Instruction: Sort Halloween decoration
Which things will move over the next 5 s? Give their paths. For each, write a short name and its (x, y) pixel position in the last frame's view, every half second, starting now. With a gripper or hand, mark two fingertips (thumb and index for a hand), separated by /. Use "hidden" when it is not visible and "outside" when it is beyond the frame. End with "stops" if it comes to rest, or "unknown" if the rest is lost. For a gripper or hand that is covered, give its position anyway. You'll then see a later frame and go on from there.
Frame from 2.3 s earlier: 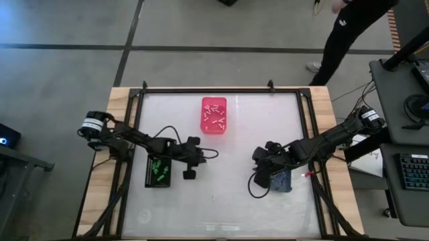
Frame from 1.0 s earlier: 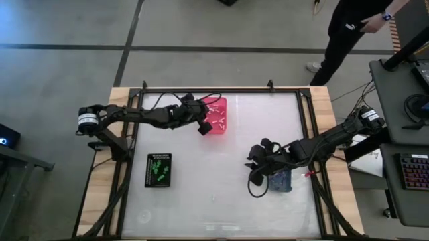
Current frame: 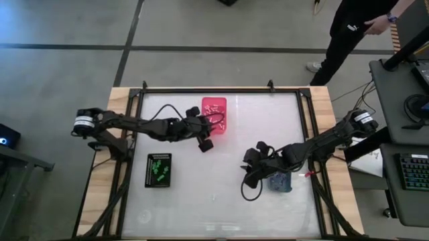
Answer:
human hand on the right: (365, 23)/(364, 34) (379, 29)/(374, 36) (368, 23)/(365, 33) (359, 23)/(356, 32) (352, 24)/(350, 30) (353, 30)/(350, 37) (343, 37)/(341, 45) (331, 44)/(330, 53) outside outside outside
robot's left gripper: (214, 124)/(215, 126) (213, 132)/(214, 135) (204, 145)/(205, 149) (198, 150)/(199, 153) (197, 157)/(198, 160) (191, 168)/(192, 172) (187, 174)/(188, 177) stops
robot's right gripper: (242, 166)/(244, 162) (237, 168)/(239, 163) (233, 169)/(234, 164) (228, 169)/(230, 164) (222, 183)/(222, 178) (212, 195)/(212, 189) (209, 197)/(209, 192) (209, 197)/(209, 192) (212, 203)/(210, 197) (214, 200)/(212, 195) (215, 198)/(213, 193)

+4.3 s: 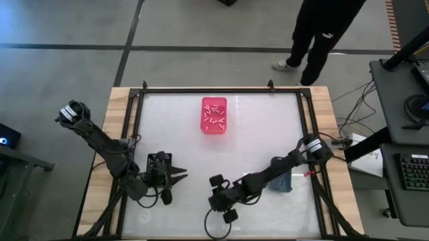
human hand on the right: outside outside outside (336, 47)/(336, 54) (330, 15)/(322, 25) outside outside outside outside outside outside
robot's left gripper: (187, 171)/(188, 175) (187, 171)/(188, 174) (187, 171)/(188, 175) (187, 171)/(188, 175) (187, 171)/(188, 175) (187, 171)/(188, 175) (187, 167)/(188, 171) (191, 147)/(191, 148) (175, 132)/(175, 133) (170, 134)/(170, 134) (171, 134)/(171, 134)
robot's right gripper: (213, 204)/(211, 199) (214, 199)/(212, 194) (215, 198)/(213, 193) (214, 197)/(214, 197) (210, 191)/(210, 191) (210, 135)/(210, 135) (218, 109)/(219, 107) (213, 119)/(215, 114) (233, 131)/(233, 125) (256, 132)/(256, 126) (267, 136)/(268, 130)

